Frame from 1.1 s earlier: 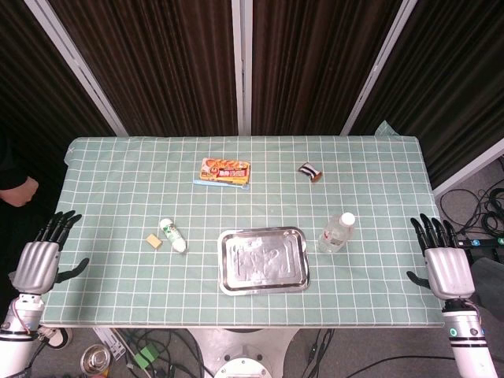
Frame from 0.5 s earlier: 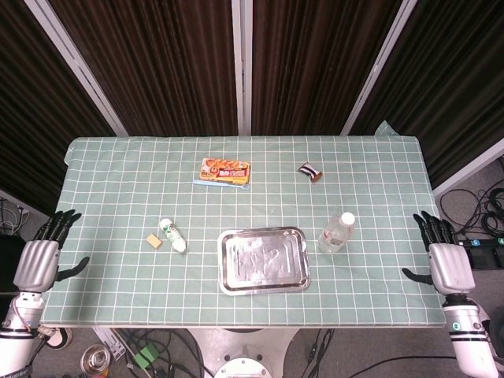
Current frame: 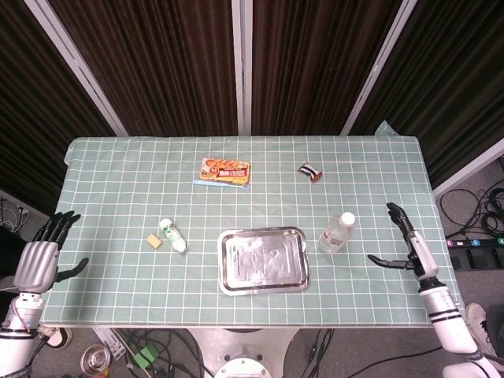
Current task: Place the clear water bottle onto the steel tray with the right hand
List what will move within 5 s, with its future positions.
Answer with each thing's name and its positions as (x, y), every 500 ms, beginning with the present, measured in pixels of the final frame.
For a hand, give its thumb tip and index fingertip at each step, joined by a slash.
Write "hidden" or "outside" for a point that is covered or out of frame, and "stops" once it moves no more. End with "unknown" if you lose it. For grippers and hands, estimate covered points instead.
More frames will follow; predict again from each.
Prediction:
clear water bottle: (335, 235) (334, 233) (334, 234) (328, 218) (327, 214) (318, 227) (329, 221) (328, 221) (343, 225) (291, 252) (265, 255)
left robot hand: (87, 259)/(80, 215) (83, 258)/(76, 214) (83, 258)/(76, 215) (87, 259)/(80, 216) (87, 256)/(81, 213) (87, 259)/(81, 215) (87, 258)/(80, 215) (88, 258)/(81, 215) (94, 261)/(88, 217) (83, 262)/(76, 218) (75, 260)/(65, 216)
right robot hand: (369, 256)/(388, 211) (322, 250)/(328, 203) (317, 239)/(321, 226) (306, 228)/(310, 210) (306, 224)/(310, 207) (301, 233)/(304, 218) (311, 227)/(315, 213) (308, 228)/(312, 214) (322, 233)/(325, 220) (275, 258)/(277, 244) (248, 263)/(250, 249)

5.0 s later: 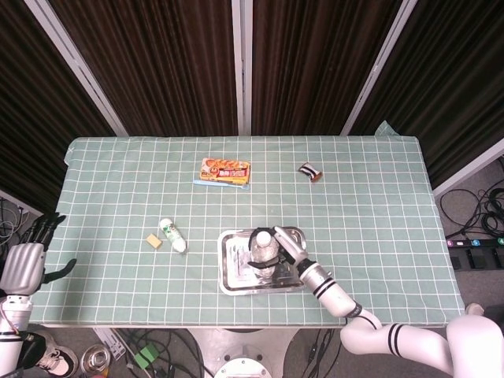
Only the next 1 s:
right robot hand: (248, 263)/(250, 249) (255, 274)/(247, 220) (297, 276)/(284, 224)

